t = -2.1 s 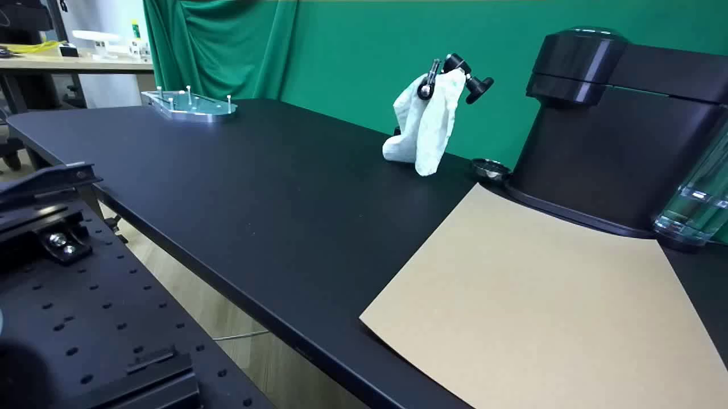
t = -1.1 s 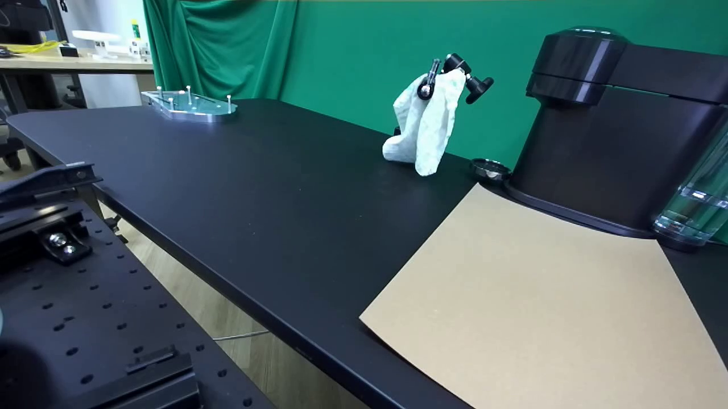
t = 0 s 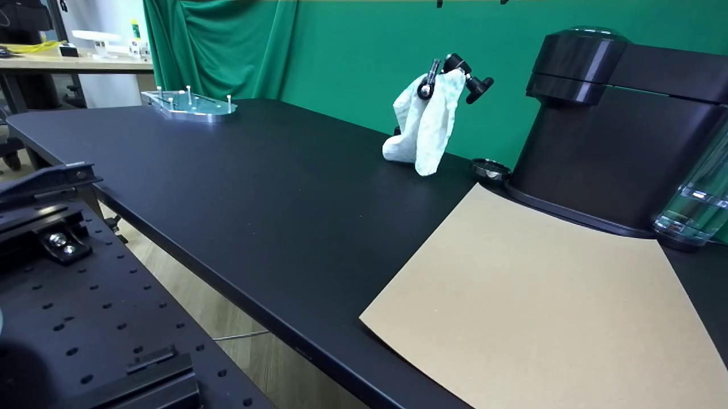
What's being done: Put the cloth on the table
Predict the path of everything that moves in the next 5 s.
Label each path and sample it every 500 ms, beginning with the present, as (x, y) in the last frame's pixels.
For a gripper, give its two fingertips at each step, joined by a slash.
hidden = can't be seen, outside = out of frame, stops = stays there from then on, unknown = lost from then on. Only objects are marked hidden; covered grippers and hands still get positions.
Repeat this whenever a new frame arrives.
gripper: (503, 4)/(444, 7) (499, 17)/(442, 20) (477, 62)/(429, 61) (458, 74)/(423, 70) (446, 78)/(433, 76) (443, 79)/(442, 79) (433, 73)/(432, 73) (441, 68)/(425, 65) (468, 70)/(429, 64) (465, 81)/(430, 75) (451, 83)/(440, 81)

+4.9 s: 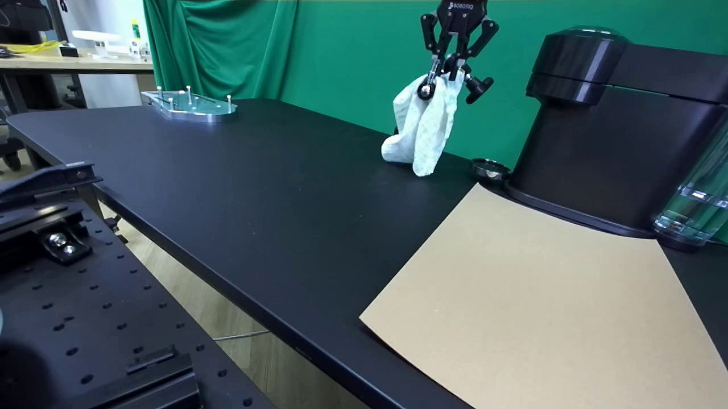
white cloth: (423, 124) (423, 124) (424, 123) (424, 123) (424, 123) (425, 121) (414, 113) (400, 104) (380, 114) (357, 132) (340, 147)
gripper: (453, 83)/(438, 80) (445, 83)/(443, 83) (457, 82)/(432, 77) (462, 78)/(419, 70) (449, 85)/(425, 80) (438, 80)/(435, 80) (434, 78)/(433, 78) (401, 67)/(399, 67) (367, 83)/(365, 83) (347, 101)/(345, 100) (345, 105)/(328, 103)

